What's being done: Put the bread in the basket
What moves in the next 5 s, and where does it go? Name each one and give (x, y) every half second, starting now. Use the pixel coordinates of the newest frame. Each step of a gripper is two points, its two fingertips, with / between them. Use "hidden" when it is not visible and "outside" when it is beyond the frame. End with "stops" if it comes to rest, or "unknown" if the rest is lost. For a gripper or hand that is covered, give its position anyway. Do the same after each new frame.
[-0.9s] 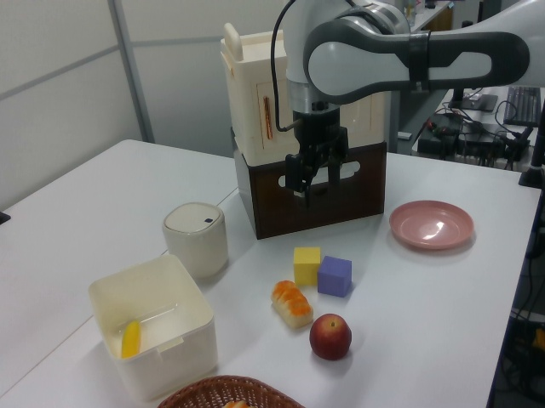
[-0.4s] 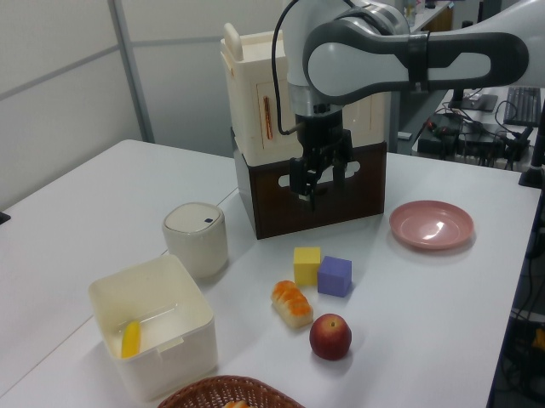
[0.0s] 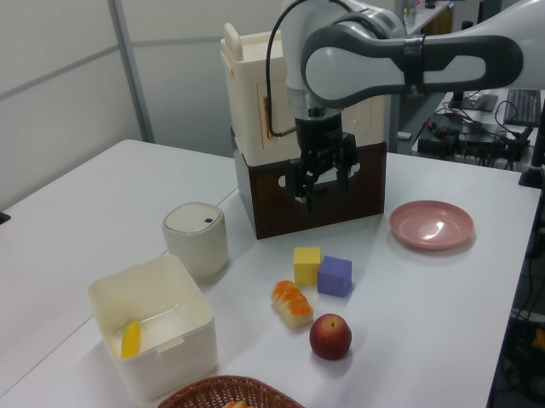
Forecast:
orange-topped bread roll: (292, 304) (292, 304) (292, 304) (292, 303) (291, 301) (291, 300) (293, 299) (292, 287) (275, 313) (264, 367) hidden
gripper: (341, 190)/(308, 211) (336, 215)/(298, 232) (325, 262)/(289, 279) (322, 283)/(287, 299) (320, 276)/(285, 291) (318, 285)/(283, 300) (307, 296)/(282, 307) (301, 289)/(284, 297) (283, 301)/(267, 315) (270, 358)/(254, 385) (263, 358)/(235, 406)

